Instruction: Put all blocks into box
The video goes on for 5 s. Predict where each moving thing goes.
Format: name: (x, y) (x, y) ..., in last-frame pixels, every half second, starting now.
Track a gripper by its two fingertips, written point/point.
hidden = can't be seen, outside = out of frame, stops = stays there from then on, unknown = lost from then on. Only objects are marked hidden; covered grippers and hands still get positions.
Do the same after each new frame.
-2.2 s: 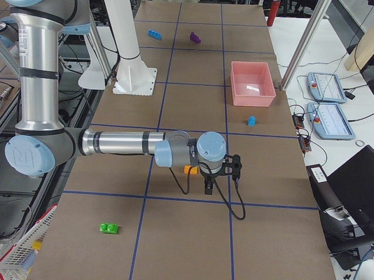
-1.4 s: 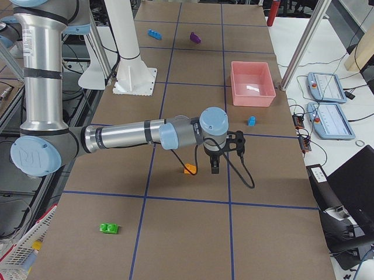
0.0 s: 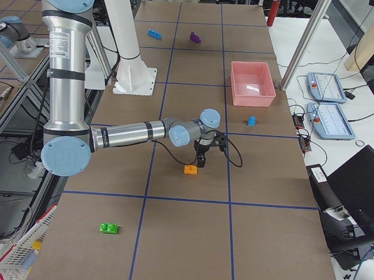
orange block: (191, 169) (191, 169) (191, 169) (198, 160) (207, 148) (225, 116) (238, 89) (238, 78) (245, 75) (252, 74) (255, 77)
purple block: (195, 38) (195, 38) (195, 38) (195, 38) (195, 38) (195, 38) (195, 38) (195, 38) (194, 36) (193, 34) (201, 32)
robot's left gripper: (219, 1)/(217, 5) (220, 1)/(218, 6) (222, 0)/(220, 5) (222, 8)/(220, 12) (212, 20)/(210, 25) (201, 31)/(197, 36) (197, 35)/(192, 40) (197, 35)/(192, 41) (196, 37)/(192, 42) (193, 39)/(191, 41) (198, 31)/(196, 33)
robot's right gripper: (197, 151)/(199, 166) (193, 158)/(194, 173) (189, 162)/(190, 174) (188, 166)/(189, 172) (203, 146)/(203, 152) (225, 111)/(225, 117) (235, 86)/(234, 90) (235, 75)/(233, 79) (241, 70)/(239, 75) (250, 69)/(249, 73) (253, 75)/(253, 79)

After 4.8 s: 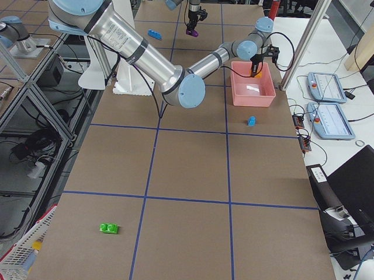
orange block: (257, 73) (252, 83) (248, 91) (248, 91) hidden hidden hidden hidden hidden hidden (252, 93)
purple block: (192, 32) (214, 33) (236, 34) (254, 45) (258, 57) hidden hidden hidden hidden hidden (247, 83)
small blue block: (251, 121) (251, 121) (251, 121) (251, 121) (251, 121) (252, 121) (254, 120) (256, 119) (259, 109) (262, 92) (264, 77)
robot's left gripper: (192, 34)/(190, 36) (213, 29)/(212, 31) (235, 37)/(236, 38) (255, 48)/(256, 50) (257, 59)/(258, 61) (254, 66)/(255, 69) (253, 68)/(254, 71) (254, 64)/(255, 70) (255, 53)/(257, 59) (240, 33)/(240, 40) (212, 19)/(208, 25)
robot's right gripper: (253, 73)/(252, 77) (254, 77)/(254, 81) (257, 73)/(258, 83) (257, 94)/(261, 104) (253, 116)/(258, 127) (250, 114)/(255, 125) (250, 117)/(254, 126) (251, 121)/(252, 124) (262, 106)/(264, 111) (265, 80)/(266, 85) (263, 74)/(264, 78)

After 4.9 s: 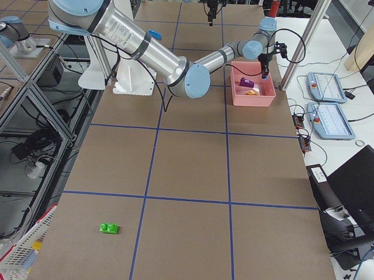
small blue block: (265, 76) (260, 84) (261, 91) stops
robot's left gripper: (214, 20)/(211, 27) (195, 15)/(191, 22) (178, 22)/(174, 28) (167, 27)/(162, 33) (163, 26)/(157, 31) (159, 28)/(154, 34) (157, 29)/(152, 35) (157, 30)/(151, 36) (156, 32)/(150, 37) stops
robot's right gripper: (263, 74)/(264, 78) (262, 76)/(263, 81) (261, 73)/(263, 83) (261, 69)/(263, 80) (257, 68)/(258, 78) (243, 71)/(244, 80) (225, 87)/(228, 96) (216, 106)/(222, 116) (209, 125)/(216, 136) (202, 139)/(210, 154) (197, 146)/(205, 162)

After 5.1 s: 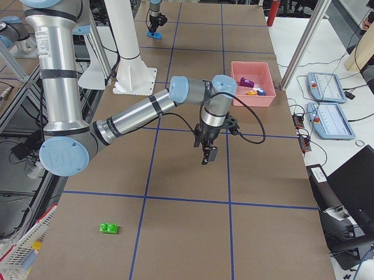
long blue block: (154, 34) (155, 28) (160, 24) (171, 24) (182, 25) (192, 26) (198, 28) (205, 29) (221, 36) (240, 43) (251, 54)
robot's left gripper: (154, 35)/(152, 37) (155, 30)/(153, 31) (159, 25)/(158, 26) (174, 26)/(172, 27) (187, 26)/(186, 28) (190, 27)/(189, 28) (191, 27)/(190, 28) (202, 30)/(202, 31) (222, 36)/(222, 37) (239, 44)/(239, 46) (256, 53)/(257, 54)
robot's right gripper: (196, 148)/(204, 164) (183, 164)/(191, 182) (160, 185)/(166, 204) (139, 201)/(142, 222) (125, 213)/(125, 234) (121, 221)/(118, 243) (117, 218)/(115, 240) (114, 219)/(111, 240) (113, 218)/(109, 239) (114, 221)/(111, 233) (117, 220)/(116, 227)

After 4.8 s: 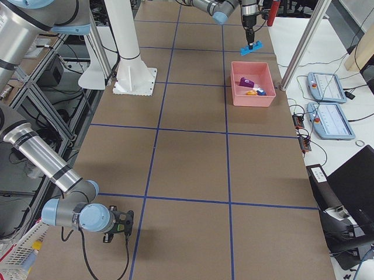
long blue block: (251, 48) (251, 64) (251, 81) (251, 89) stops
green block: (114, 227) hidden hidden hidden (208, 136) (228, 106) (244, 81) (252, 73) (254, 81) (255, 88) (256, 92)
robot's left gripper: (250, 49)/(251, 50) (259, 60)/(260, 61) (253, 66)/(256, 70) (252, 65)/(255, 69) (247, 61)/(250, 65) (248, 43)/(250, 46) (243, 18)/(243, 24) (229, 4)/(226, 11) outside/(222, 6) outside/(218, 5) outside/(215, 3)
robot's right gripper: (116, 221)/(114, 229) (121, 214)/(120, 222) (128, 201)/(128, 208) (143, 178)/(143, 186) (187, 147)/(187, 155) (235, 100)/(236, 106) (247, 70)/(248, 76) (260, 67)/(260, 71) (262, 68)/(263, 72) (260, 66)/(261, 71) (260, 60)/(264, 70)

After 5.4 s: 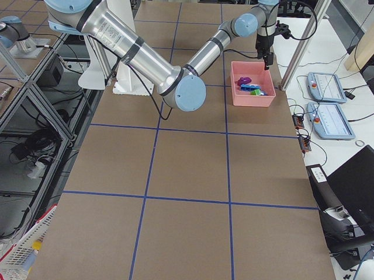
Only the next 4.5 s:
robot's right gripper: (260, 60)/(266, 70) (246, 106)/(255, 120) (213, 164)/(218, 184) (197, 181)/(199, 203) (199, 180)/(201, 202) (200, 181)/(200, 203) (204, 180)/(200, 202) (204, 181)/(200, 203) (205, 184)/(200, 206) (207, 183)/(203, 204)

